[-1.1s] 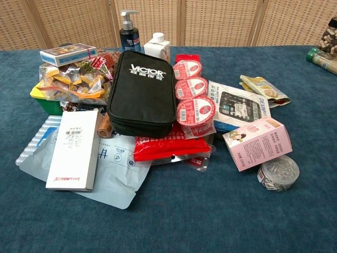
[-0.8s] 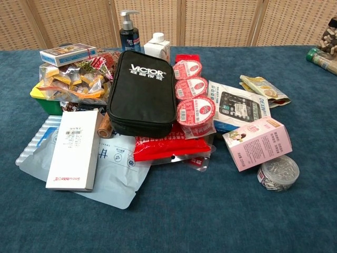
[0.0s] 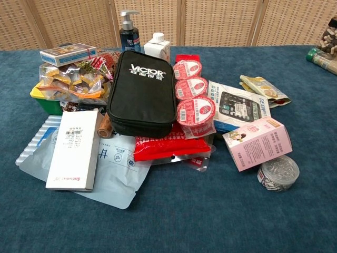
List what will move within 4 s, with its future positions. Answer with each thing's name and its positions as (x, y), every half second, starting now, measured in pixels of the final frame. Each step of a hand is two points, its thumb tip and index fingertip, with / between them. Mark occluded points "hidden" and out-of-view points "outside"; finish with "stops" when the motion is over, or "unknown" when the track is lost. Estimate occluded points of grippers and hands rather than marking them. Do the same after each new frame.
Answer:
blue and white playing card box: (68, 54) (68, 54) (68, 54) (67, 54) (66, 53) (67, 53) (63, 46) (58, 36) hidden
five-fingered robot hand: outside (47, 58)/(56, 0) (68, 65)/(79, 7) (67, 68)/(76, 13) (66, 68)/(74, 21) (71, 71)/(77, 35) (71, 62)/(73, 31) (67, 53)/(69, 21) outside

